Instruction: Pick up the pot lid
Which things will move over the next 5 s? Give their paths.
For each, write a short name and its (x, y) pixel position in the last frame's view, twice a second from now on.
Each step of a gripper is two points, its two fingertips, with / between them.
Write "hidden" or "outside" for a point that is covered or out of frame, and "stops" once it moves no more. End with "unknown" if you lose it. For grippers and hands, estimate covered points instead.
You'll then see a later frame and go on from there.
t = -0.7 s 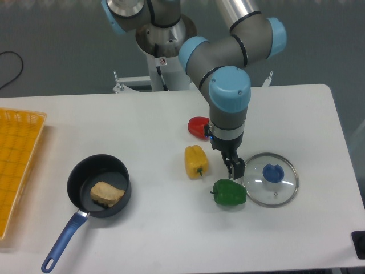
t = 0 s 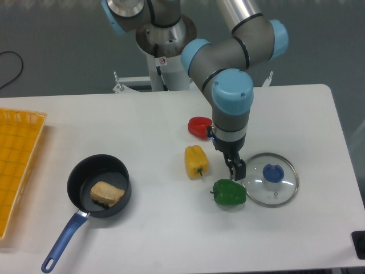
gripper: (232, 176)/(218, 149) (249, 174)/(234, 147) (273, 176)/(255, 151) (282, 187)/(266, 161) (288, 185)/(271, 159) (286, 185)/(270, 160) (285, 187)/(269, 162) (283, 188)/(267, 163) (281, 187)/(268, 165) stops

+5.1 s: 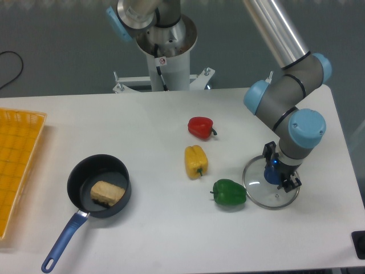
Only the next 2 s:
gripper: (281, 186)/(269, 167) (281, 186)/(269, 168) (281, 186)/(269, 168) (281, 184)/(271, 169) (279, 179)/(270, 164)

